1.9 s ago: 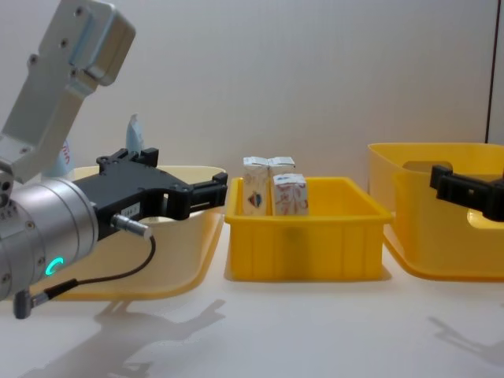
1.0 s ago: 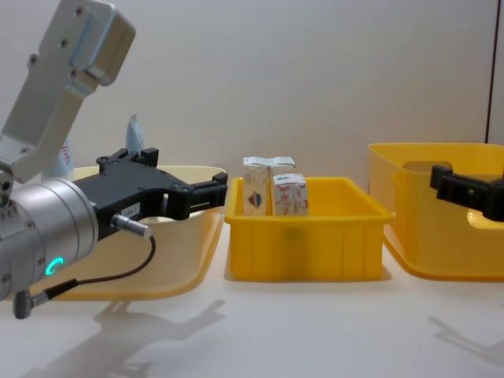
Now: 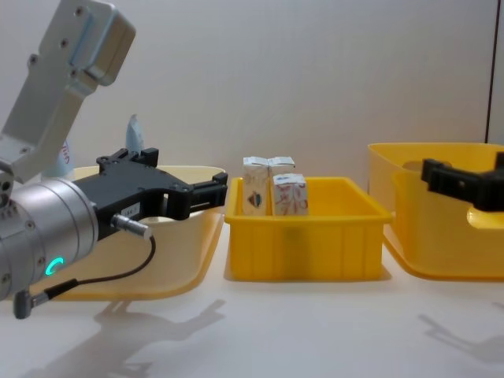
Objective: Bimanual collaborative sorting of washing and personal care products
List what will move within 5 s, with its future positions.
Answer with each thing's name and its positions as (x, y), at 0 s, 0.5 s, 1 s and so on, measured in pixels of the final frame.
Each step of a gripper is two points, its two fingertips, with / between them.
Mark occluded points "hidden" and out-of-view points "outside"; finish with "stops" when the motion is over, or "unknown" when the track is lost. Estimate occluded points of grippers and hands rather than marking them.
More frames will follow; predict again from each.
pink and white soap box: (291, 217) (291, 217) (291, 217) (291, 217) (291, 217) (291, 217) (291, 217) (290, 217) (289, 215) (288, 199) (290, 130)
right gripper: (426, 172)/(501, 163) (345, 146)/(417, 141) (305, 165)/(374, 156) (285, 172)/(352, 163) (266, 179)/(330, 169) (251, 185)/(313, 175) (255, 188)/(314, 178) (259, 188)/(312, 180) (261, 185)/(305, 178) (264, 168)/(300, 163) (268, 99)/(303, 95)

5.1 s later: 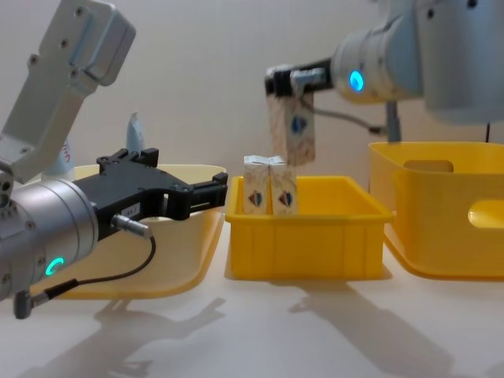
pink and white soap box: (291, 116) (361, 43) (432, 58) (423, 128) (446, 170) (469, 212) (478, 229) stops
left gripper: (152, 157)/(222, 188) (152, 157)/(222, 188) (152, 157)/(222, 188) (152, 157)/(222, 188) (152, 157)/(222, 188) (152, 157)/(222, 188) (152, 157)/(222, 188) (126, 160)/(196, 184) (101, 173)/(169, 187) (105, 173)/(169, 184) (100, 166)/(162, 177)
right gripper: (269, 85)/(303, 81) (339, 11)/(373, 8) (410, 31)/(443, 28) (402, 95)/(436, 91) (394, 100)/(440, 96) (386, 105)/(445, 100) (397, 79)/(463, 76) (419, 30)/(486, 28) (428, 12)/(495, 10) (430, 8)/(496, 6) (431, 6)/(498, 5)

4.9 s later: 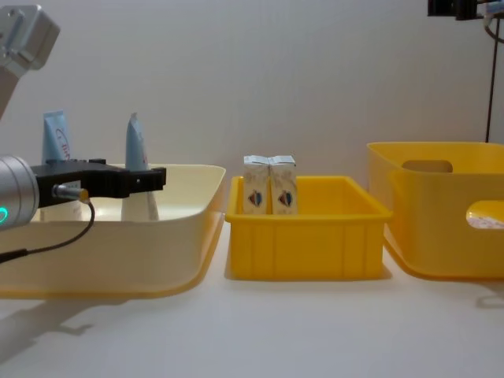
blue and white cleanser tube: (139, 186) (139, 186) (139, 186) (139, 186) (135, 185) (129, 183) (129, 183) (129, 175) (131, 136) (132, 96) (146, 32)
left gripper: (98, 168)/(161, 179) (109, 160)/(169, 170) (109, 149)/(168, 161) (109, 145)/(165, 157) (118, 146)/(154, 153) (130, 148)/(144, 151) (130, 148)/(144, 151) (130, 140)/(144, 143) (131, 98)/(146, 101) (132, 56)/(147, 60) (141, 16)/(156, 17)

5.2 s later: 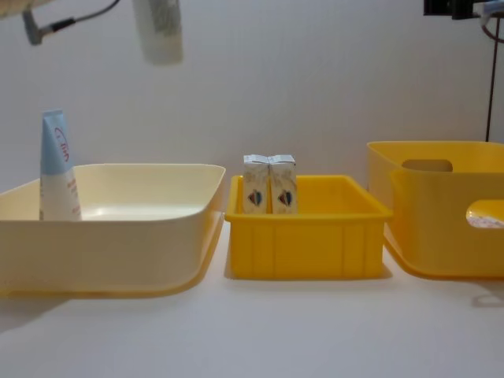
blue and white cleanser tube: (154, 0) (184, 0) (190, 0) (191, 2) (189, 5) (186, 8) (182, 20) (182, 28) (185, 35) (188, 43) (188, 45)
left gripper: (146, 0)/(161, 0) (176, 0)/(191, 0) (181, 0)/(196, 0) (181, 0)/(195, 0) (177, 0)/(192, 0) (174, 0)/(188, 0) (170, 0)/(184, 0) (169, 0)/(183, 0) (171, 0)/(185, 0) stops
right gripper: (427, 6)/(494, 4) (392, 7)/(452, 6) (353, 13)/(403, 7) (311, 24)/(357, 12) (266, 38)/(314, 20) (221, 52)/(272, 28) (209, 58)/(253, 39) (199, 66)/(236, 49) (185, 75)/(220, 57) (169, 84)/(203, 65) (156, 91)/(192, 72)

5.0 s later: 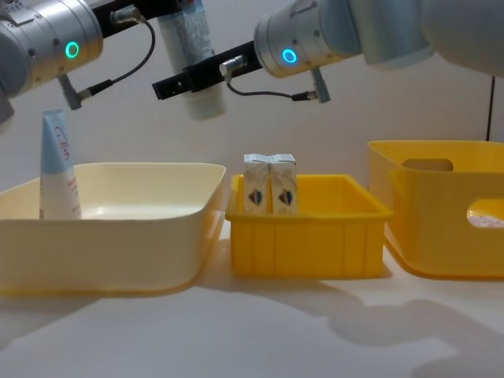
blue and white cleanser tube: (188, 45) (184, 47) (183, 47) (183, 48) (183, 49) (199, 43) (241, 30) (317, 14) (393, 11) (453, 46) (474, 116)
left gripper: (173, 2)/(187, 2) (172, 2)/(186, 3) (172, 2)/(186, 3) (169, 2)/(187, 2) (166, 1)/(189, 2) (154, 0)/(197, 0) stops
right gripper: (156, 91)/(192, 72) (158, 91)/(179, 79) (158, 90)/(177, 80) (159, 91)/(178, 80) (159, 91)/(178, 81) (176, 86)/(195, 76) (218, 72)/(239, 62) (294, 58)/(315, 49) (370, 56)/(392, 48) (427, 82)/(453, 74) (441, 106)/(479, 99)

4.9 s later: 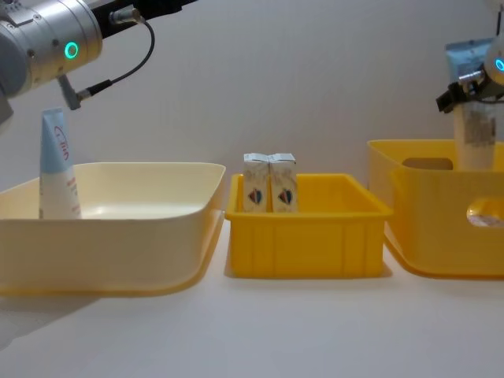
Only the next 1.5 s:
blue and white cleanser tube: (473, 113) (477, 130) (481, 147) (484, 161)
right gripper: (441, 105)/(477, 98) (442, 109)/(487, 103) (444, 114)/(496, 108) (445, 117)/(502, 112)

